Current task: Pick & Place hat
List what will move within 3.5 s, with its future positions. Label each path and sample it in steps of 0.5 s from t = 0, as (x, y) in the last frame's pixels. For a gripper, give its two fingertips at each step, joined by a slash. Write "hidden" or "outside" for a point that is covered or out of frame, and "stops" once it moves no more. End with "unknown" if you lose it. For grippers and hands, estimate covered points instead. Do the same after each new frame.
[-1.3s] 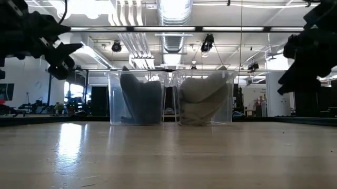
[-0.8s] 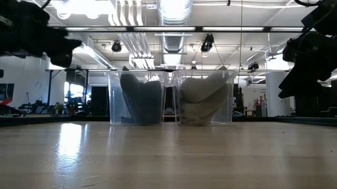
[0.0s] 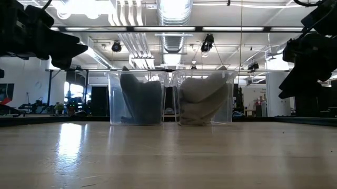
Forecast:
robot's right gripper: (282, 90)/(281, 97) (272, 73)/(270, 81) (280, 16)/(270, 26) (280, 28)/(269, 36) stops

